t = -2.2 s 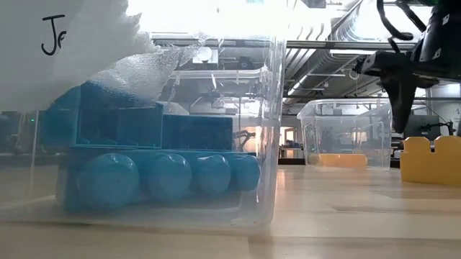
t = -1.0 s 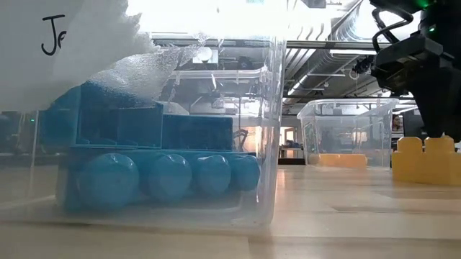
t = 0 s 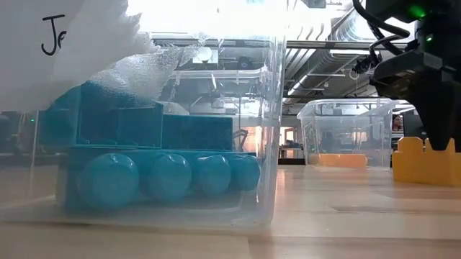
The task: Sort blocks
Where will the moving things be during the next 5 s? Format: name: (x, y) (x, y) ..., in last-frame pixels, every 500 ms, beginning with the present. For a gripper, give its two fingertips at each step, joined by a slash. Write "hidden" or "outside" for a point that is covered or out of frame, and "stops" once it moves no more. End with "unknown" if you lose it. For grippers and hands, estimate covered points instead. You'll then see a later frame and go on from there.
yellow studded block: (431, 162) (457, 165) (457, 161) (457, 161) (454, 161) (451, 161) (447, 161) (443, 157) (422, 144) (376, 119) (336, 110)
robot's right gripper: (440, 154)/(454, 156) (397, 97)/(400, 98) (444, 119)/(459, 120) (458, 129)/outside (439, 129)/(443, 131) outside (460, 145)/(458, 145) (460, 156)/(460, 156) (443, 134)/(443, 134) (334, 63)/(338, 64) (321, 76)/(336, 77)

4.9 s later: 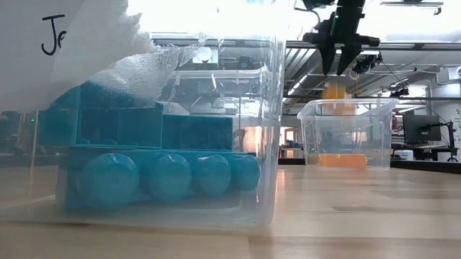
yellow studded block: (339, 99) (326, 153) (322, 154) stops
long yellow block: (342, 160) (353, 162) (353, 162) (353, 162) (353, 162) (353, 162) (353, 162) (353, 162) (353, 162) (353, 162) (359, 162)
small yellow block: hidden hidden hidden hidden hidden hidden hidden hidden (262, 35) (312, 56) (331, 128)
robot's left gripper: outside (137, 23)/outside (119, 119)/(127, 120) (113, 132)/(129, 135) (122, 138)/(141, 138) (131, 150)/(150, 150) (138, 159)/(152, 160) (168, 104)/(175, 101) (240, 33)/(246, 26) (319, 52)/(328, 44) (305, 52)/(318, 39)
robot's right gripper: (325, 76)/(337, 76) (303, 52)/(321, 60) (302, 28)/(322, 42) (308, 25)/(327, 39) (308, 26)/(328, 40) (308, 26)/(328, 40) (309, 26)/(328, 40) (313, 13)/(331, 30) outside outside outside

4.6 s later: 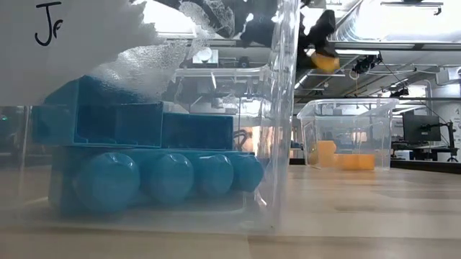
small yellow block: (325, 61) (333, 144) (334, 161) stops
robot's left gripper: (324, 57)/(336, 47) (288, 45)/(299, 33) outside outside outside outside (55, 38)/(48, 30) (94, 44)/(87, 34) (139, 85)/(138, 80) (150, 124)/(131, 125) (155, 131)/(137, 137)
robot's right gripper: outside outside outside outside outside outside outside outside outside/(322, 1) outside/(310, 12) outside/(308, 10)

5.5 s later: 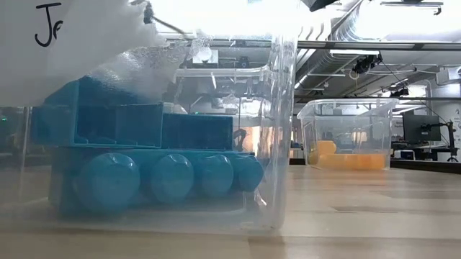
small yellow block: hidden hidden hidden hidden hidden hidden hidden hidden hidden (267, 40) (312, 45)
robot's left gripper: (137, 124)/(137, 124) (135, 133)/(135, 133) (135, 141)/(135, 141) (131, 146)/(131, 146) (129, 136)/(129, 136) (136, 93)/(132, 93) (141, 132)/(121, 136) (142, 154)/(123, 159) (166, 97)/(161, 98) (259, 27)/(262, 22) (316, 41)/(320, 35)
robot's right gripper: outside/(310, 11) outside/(312, 13) outside/(312, 13) outside/(312, 13) outside/(312, 13) outside/(311, 13) outside/(309, 11) outside/(309, 11) outside/(310, 12) outside outside

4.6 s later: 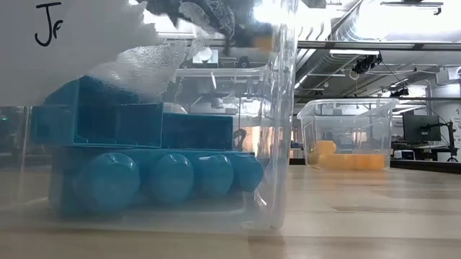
small yellow block: (267, 40) (319, 46) (330, 93) (341, 141) (344, 150) stops
robot's left gripper: (270, 33)/(274, 28) (320, 41)/(324, 35) (309, 45)/(324, 36) (244, 27)/(253, 11) (138, 89)/(156, 79) (112, 133)/(134, 133) (108, 152)/(132, 154) (112, 147)/(113, 147) (110, 107)/(110, 107) (54, 127)/(61, 119) (55, 121)/(76, 119)
robot's right gripper: outside outside outside outside outside outside outside outside outside outside/(304, 1) outside/(302, 3)

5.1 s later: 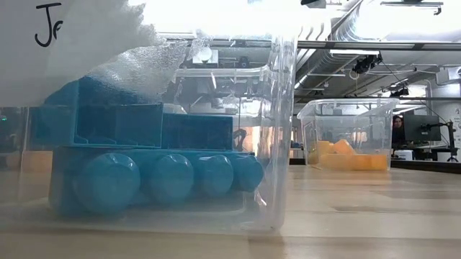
yellow block: (33, 160) (33, 160) (33, 160) (37, 158) (42, 157) (43, 156) (43, 156) (43, 156) (43, 156) (45, 156) (48, 155)
robot's left gripper: (48, 126)/(72, 126) (62, 133)/(65, 134) (58, 134)/(58, 134) (53, 144)/(53, 144) (79, 143)/(79, 143) (54, 107)/(54, 107) (58, 111)/(67, 111) (48, 130)/(64, 131) (53, 127)/(68, 128) (49, 140)/(64, 141) (57, 140)/(60, 140)
robot's right gripper: outside/(301, 4) outside/(300, 4) outside/(300, 4) outside/(301, 5) outside/(301, 6) outside/(303, 8) outside/(303, 10) stops

